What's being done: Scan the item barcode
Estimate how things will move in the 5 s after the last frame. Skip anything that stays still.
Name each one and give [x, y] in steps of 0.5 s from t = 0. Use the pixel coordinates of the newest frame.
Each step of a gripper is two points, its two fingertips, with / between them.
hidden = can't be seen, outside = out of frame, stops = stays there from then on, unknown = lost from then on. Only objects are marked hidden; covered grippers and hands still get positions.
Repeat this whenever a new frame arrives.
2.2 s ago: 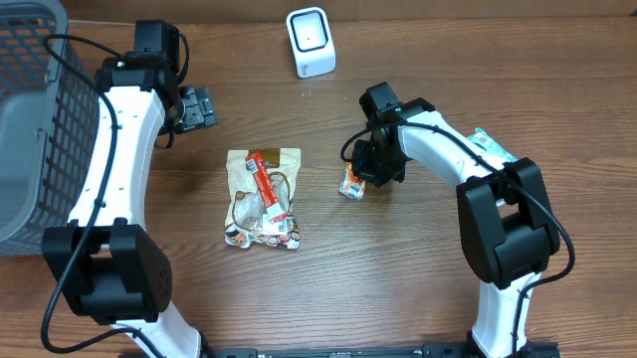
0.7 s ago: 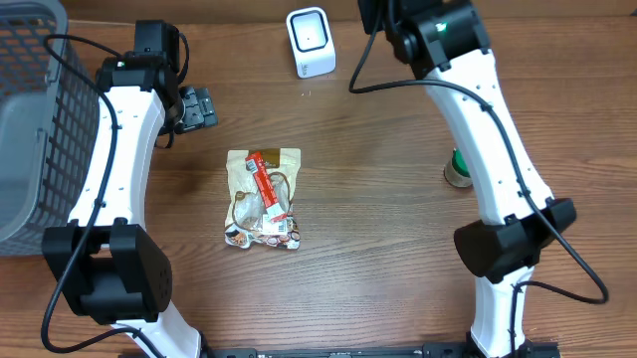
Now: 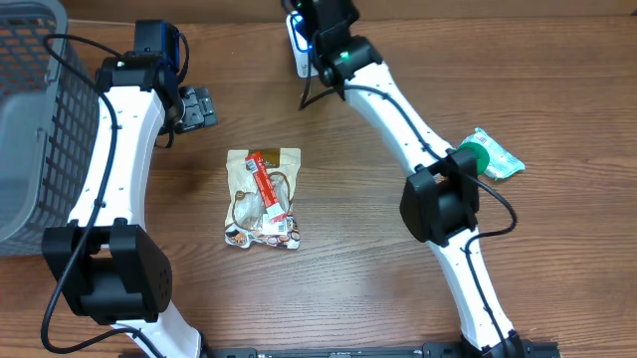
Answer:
small orange tissue pack: hidden [316, 16] [317, 13] [317, 12] hidden [389, 120] [395, 161] [398, 169] stops
robot's right gripper: [324, 2]/[324, 2] [317, 20]/[317, 20] [318, 19]/[318, 19] [323, 13]/[323, 13] [363, 20]/[363, 20] [403, 120]/[403, 120] [401, 164]/[401, 164] [402, 165]/[412, 164] [396, 166]/[426, 161] [393, 159]/[409, 158] [392, 161]/[407, 161]

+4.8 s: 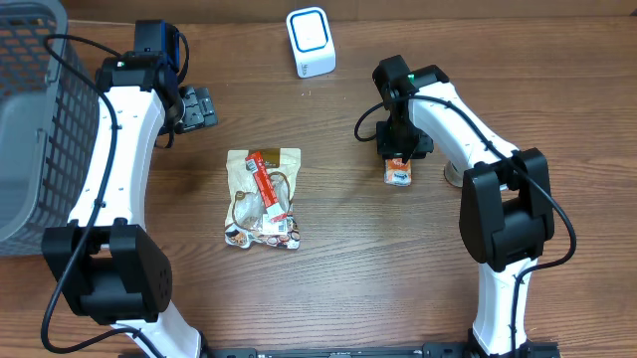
small orange tissue pack: [397, 167] [399, 169] [401, 171] [403, 171] [414, 171] [432, 172] stops
robot's right gripper: [392, 157]/[407, 156] [390, 163]/[408, 163] [388, 153]/[410, 152] [364, 166]/[383, 166] [376, 176]/[398, 175] [400, 175]/[422, 176] [362, 162]/[383, 164] [285, 189]/[301, 187] [284, 195]/[297, 194] [276, 199]/[289, 198] [271, 208]/[284, 205]

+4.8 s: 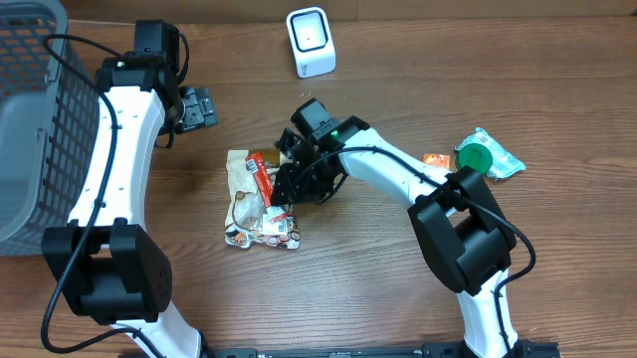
robot's right gripper: [274, 205]/[287, 203] [271, 207]/[284, 204] [273, 207]/[284, 204] [276, 207]/[286, 205] [278, 207]/[284, 206] [277, 209]/[288, 206] [274, 215]/[281, 212] [282, 206]/[282, 206] [312, 140]/[312, 140] [361, 28]/[361, 28] [359, 19]/[359, 19]

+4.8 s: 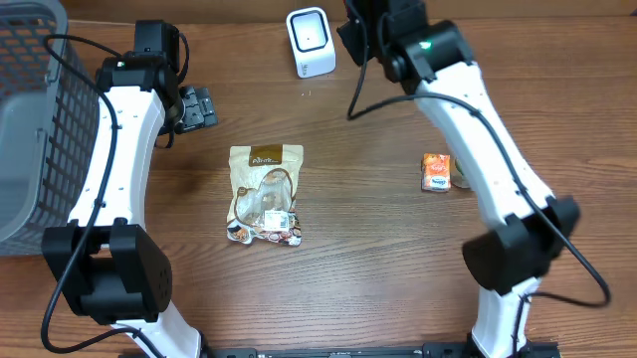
red stick packet: hidden hidden hidden [320, 35] [322, 23] [349, 62] [367, 115] [368, 141] [389, 144] [408, 182] [412, 184]
robot's right gripper: [359, 19]/[359, 19] [358, 23]/[358, 23] [340, 28]/[340, 28] [343, 50]/[343, 50] [347, 49]/[347, 49] [376, 62]/[376, 62] [372, 163]/[372, 163] [350, 165]/[372, 161] [387, 160]/[388, 160] [410, 197]/[417, 196] [401, 191]/[426, 187]

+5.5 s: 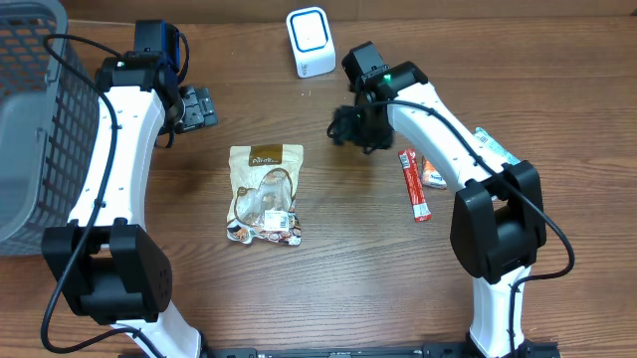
beige snack pouch with clear window: [265, 194] [265, 194] [265, 194] [285, 192] [296, 207] [298, 212] [295, 210] [283, 201] stops
robot's left gripper: [153, 137]/[203, 122] [153, 137]/[203, 122] [153, 137]/[203, 122] [153, 137]/[203, 122] [153, 137]/[203, 122] [153, 137]/[203, 122] [153, 137]/[203, 122] [153, 137]/[203, 122] [153, 137]/[203, 122] [153, 137]/[203, 122] [182, 164]/[226, 148]
robot's right gripper: [331, 140]/[360, 142] [238, 172]/[263, 164] [252, 173]/[278, 164] [296, 179]/[323, 173] [309, 204]/[340, 202] [323, 208]/[331, 209] [320, 248]/[322, 249] [265, 244]/[265, 244] [267, 191]/[286, 192] [308, 180]/[339, 181] [315, 179]/[347, 180]

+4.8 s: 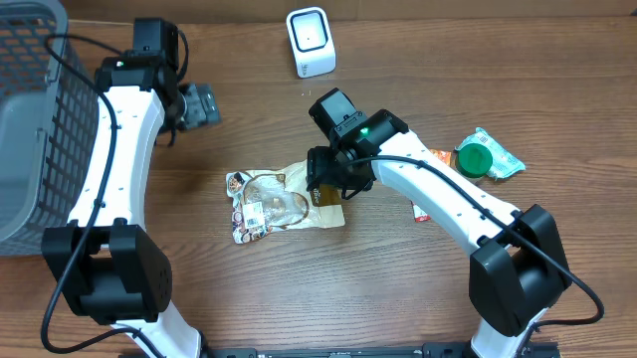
robot's left gripper: [162, 139]/[210, 124] [207, 191]/[240, 180] [220, 218]/[255, 207] [231, 215]/[265, 206] [232, 214]/[263, 207] [234, 213]/[264, 207] [234, 210]/[264, 204] [247, 207]/[251, 206] [250, 204]/[254, 203] stops
robot's right gripper: [312, 181]/[343, 182] [311, 175]/[344, 175] [311, 176]/[347, 176] [314, 176]/[352, 173] [307, 186]/[345, 183] [298, 196]/[338, 194] [288, 203]/[320, 204] [283, 201]/[313, 206] [302, 184]/[328, 192] [308, 180]/[338, 186] [299, 185]/[334, 188]

